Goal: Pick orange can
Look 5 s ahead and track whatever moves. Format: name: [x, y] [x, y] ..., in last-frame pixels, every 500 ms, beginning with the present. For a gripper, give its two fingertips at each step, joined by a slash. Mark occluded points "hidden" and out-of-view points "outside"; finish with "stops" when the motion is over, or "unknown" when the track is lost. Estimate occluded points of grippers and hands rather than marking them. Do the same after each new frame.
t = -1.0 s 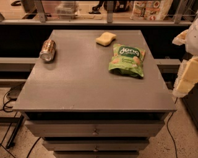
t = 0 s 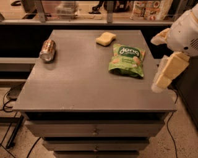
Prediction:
robot gripper: [156, 90]/[152, 41] [152, 89]/[149, 41] [138, 83]/[139, 39] [114, 72]/[121, 33] [86, 55]/[98, 21] [78, 57]/[92, 24] [71, 59]/[86, 27] [59, 61]/[75, 31] [47, 61]/[64, 35] [39, 59]/[57, 36] [35, 58]/[53, 37]

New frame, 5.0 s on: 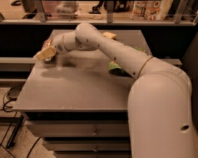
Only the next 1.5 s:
orange can: [48, 50] [48, 49] [49, 46] [53, 31]
robot gripper: [35, 58]/[53, 37] [36, 57]/[51, 40] [39, 54]/[50, 41] [43, 38]/[54, 26]

